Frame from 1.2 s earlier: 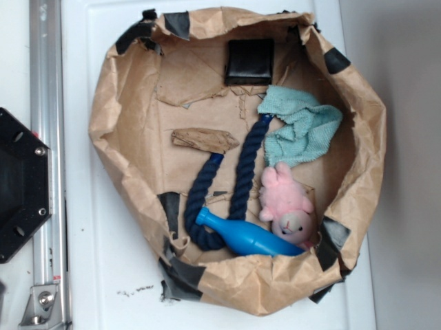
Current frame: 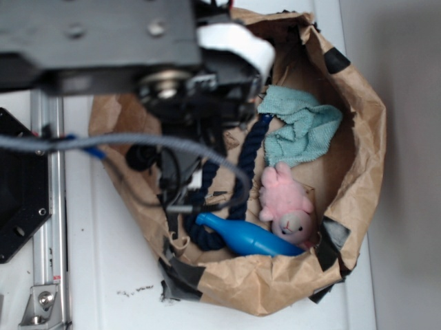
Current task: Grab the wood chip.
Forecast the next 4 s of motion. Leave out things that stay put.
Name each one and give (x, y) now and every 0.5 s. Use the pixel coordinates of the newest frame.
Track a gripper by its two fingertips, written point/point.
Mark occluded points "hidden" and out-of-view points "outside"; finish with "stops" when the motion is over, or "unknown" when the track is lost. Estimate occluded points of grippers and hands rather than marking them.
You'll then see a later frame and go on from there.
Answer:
black robot gripper: (192, 168)/(201, 76) (203, 164)/(213, 87) (214, 164)/(223, 99) (206, 166)/(215, 105) (191, 167)/(201, 108) (193, 157)/(199, 120) (192, 149)/(196, 125) (186, 144)/(190, 119) (183, 141)/(187, 115)

